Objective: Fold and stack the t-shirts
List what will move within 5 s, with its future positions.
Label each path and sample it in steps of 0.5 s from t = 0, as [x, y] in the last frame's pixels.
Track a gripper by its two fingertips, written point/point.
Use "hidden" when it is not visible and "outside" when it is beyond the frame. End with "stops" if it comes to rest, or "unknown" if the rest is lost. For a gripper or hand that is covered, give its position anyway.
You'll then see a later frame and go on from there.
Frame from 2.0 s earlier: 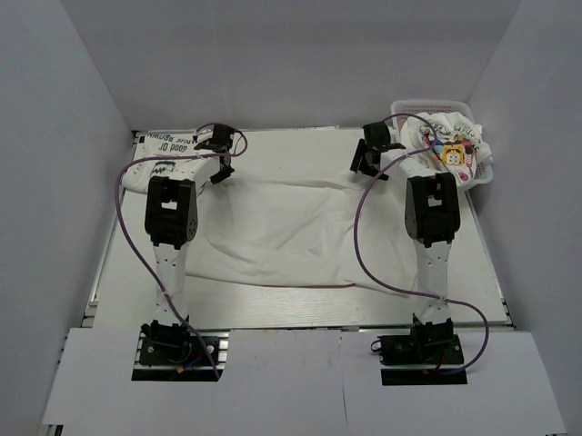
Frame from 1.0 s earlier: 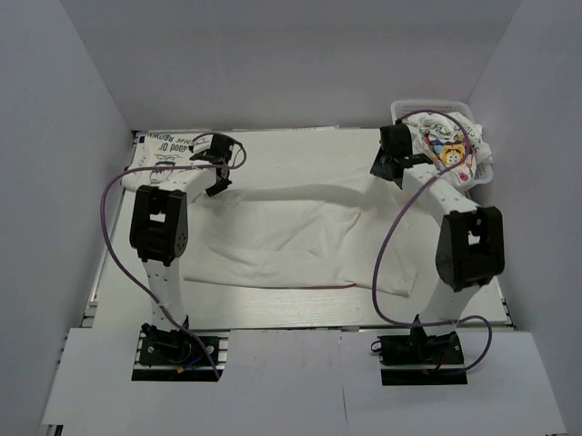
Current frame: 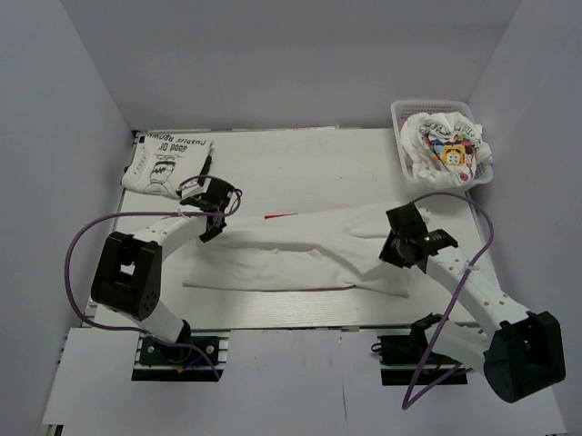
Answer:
white t-shirt with red Coca-Cola print: [303, 252] [300, 258] [299, 261] [299, 261] [301, 258] [296, 250] [298, 244] [311, 232] [320, 219] [322, 214] [322, 214]
robot's left gripper: [206, 234]/[206, 234] [194, 246]/[204, 239] [186, 243]/[201, 232] [208, 225]/[221, 217] [230, 246]/[238, 242] [244, 275]/[251, 274] [281, 276]/[289, 277] [311, 284]/[315, 286] [344, 255]/[348, 257] [305, 252]/[329, 265] [274, 292]/[298, 301]
robot's right gripper: [385, 258]/[385, 258] [363, 271]/[390, 281] [355, 240]/[381, 246] [350, 251]/[376, 257] [351, 241]/[376, 249] [317, 170]/[339, 174] [327, 183]/[351, 186] [322, 182]/[345, 188] [317, 154]/[337, 160] [336, 134]/[359, 139] [349, 249]/[373, 254]

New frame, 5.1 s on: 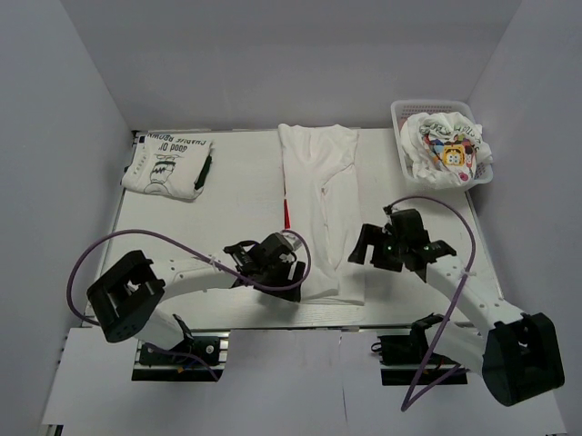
white t-shirt with red Coca-Cola print: [322, 214] [322, 214] [322, 214] [322, 197] [321, 185] [320, 179] stops
robot's left gripper: [277, 293]/[300, 300] [294, 298]/[294, 298] [291, 299]/[291, 299] [300, 243]/[300, 243] [293, 194]/[293, 194] [291, 185]/[291, 185] [271, 176]/[297, 178] [247, 194]/[275, 192] [239, 213]/[268, 210] [263, 219]/[289, 217] [277, 222]/[291, 221]
robot's right gripper: [349, 258]/[373, 264] [348, 285]/[367, 291] [359, 295]/[359, 295] [352, 239]/[352, 239] [349, 191]/[349, 191] [347, 181]/[347, 181] [335, 169]/[356, 177] [304, 183]/[322, 188] [292, 157]/[309, 165] [333, 181]/[354, 188] [346, 221]/[358, 226]

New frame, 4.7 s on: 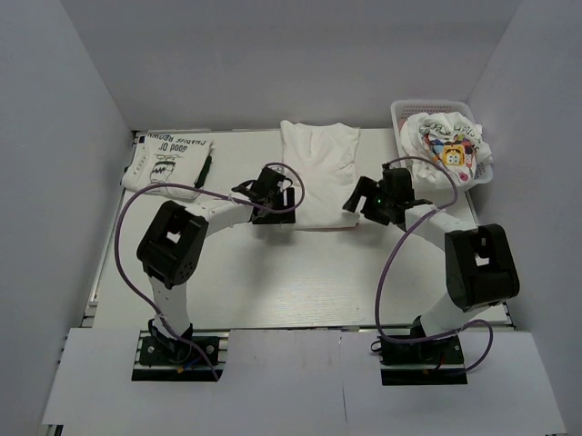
white t-shirt with red Coca-Cola print: [320, 177] [320, 180] [320, 187] [319, 201] [320, 194] [321, 179] [320, 168] [321, 165] [321, 173] [322, 199] [324, 224]
robot's left gripper: [269, 221]/[292, 221] [284, 223]/[288, 222] [285, 238]/[285, 238] [292, 219]/[292, 219] [285, 195]/[285, 195] [283, 165]/[283, 165] [283, 146]/[286, 146] [272, 141]/[295, 136] [302, 187]/[320, 186] [289, 229]/[309, 230] [276, 204]/[301, 206]
robot's right gripper: [344, 207]/[365, 215] [350, 225]/[350, 225] [352, 233]/[352, 233] [362, 211]/[362, 211] [357, 189]/[357, 189] [354, 157]/[354, 157] [349, 134]/[350, 135] [341, 141]/[359, 154] [332, 164]/[348, 178] [329, 214]/[347, 226] [342, 208]/[365, 216]

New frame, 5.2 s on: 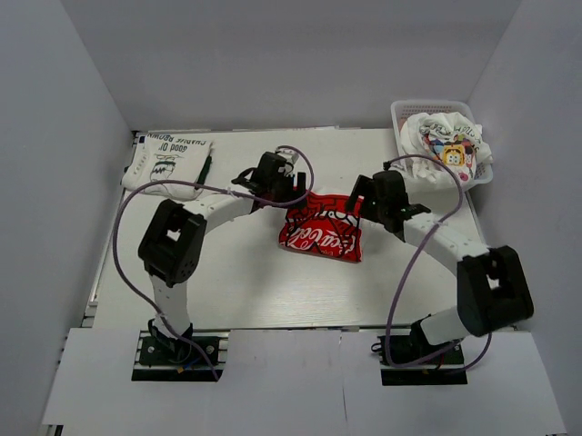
white t-shirt with red Coca-Cola print: [324, 224] [324, 224] [326, 225] [332, 227] [334, 227] [335, 238] stops
robot's left gripper: [286, 201]/[307, 204] [300, 194]/[301, 194] [297, 193]/[297, 193] [313, 188]/[313, 188] [318, 195]/[319, 195] [297, 222]/[297, 222] [275, 218]/[290, 218] [281, 215]/[291, 215] [275, 210]/[293, 210] [280, 228]/[303, 229] [302, 237]/[308, 238]
robot's right gripper: [347, 203]/[371, 212] [353, 200]/[356, 201] [362, 199]/[362, 199] [375, 210]/[375, 210] [377, 217]/[377, 217] [357, 207]/[357, 207] [358, 201]/[371, 203] [356, 199]/[370, 201] [363, 208]/[374, 211] [365, 200]/[390, 206] [375, 199]/[400, 206]

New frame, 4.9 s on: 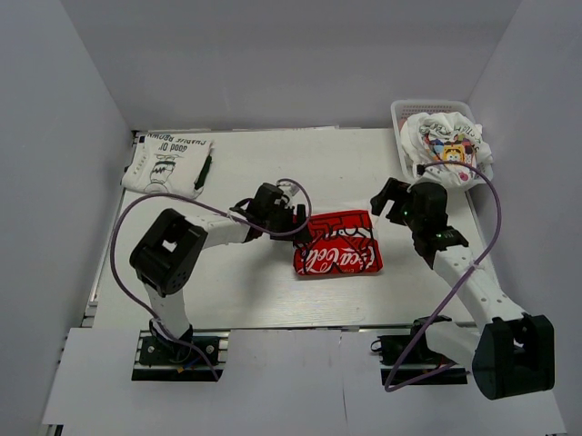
white t-shirt with red Coca-Cola print: [336, 243] [326, 221] [262, 190] [213, 172] [197, 166] [189, 161] [184, 162] [177, 167] [169, 167] [164, 167] [164, 167]
robot's left gripper: [295, 238]/[312, 240] [297, 210]/[297, 210] [239, 167]/[239, 167] [189, 146]/[189, 146] [175, 135]/[175, 136] [174, 131]/[174, 132] [161, 133]/[161, 134] [146, 152]/[146, 152] [120, 153]/[145, 163] [128, 125]/[157, 124] [259, 232]/[280, 233]
robot's right gripper: [373, 199]/[398, 206] [387, 198]/[414, 207] [395, 201]/[422, 211] [394, 206]/[421, 216] [394, 210]/[421, 220] [396, 210]/[423, 220] [396, 210]/[423, 220] [397, 210]/[425, 220] [395, 210]/[422, 219] [393, 202]/[421, 211] [384, 205]/[410, 215]

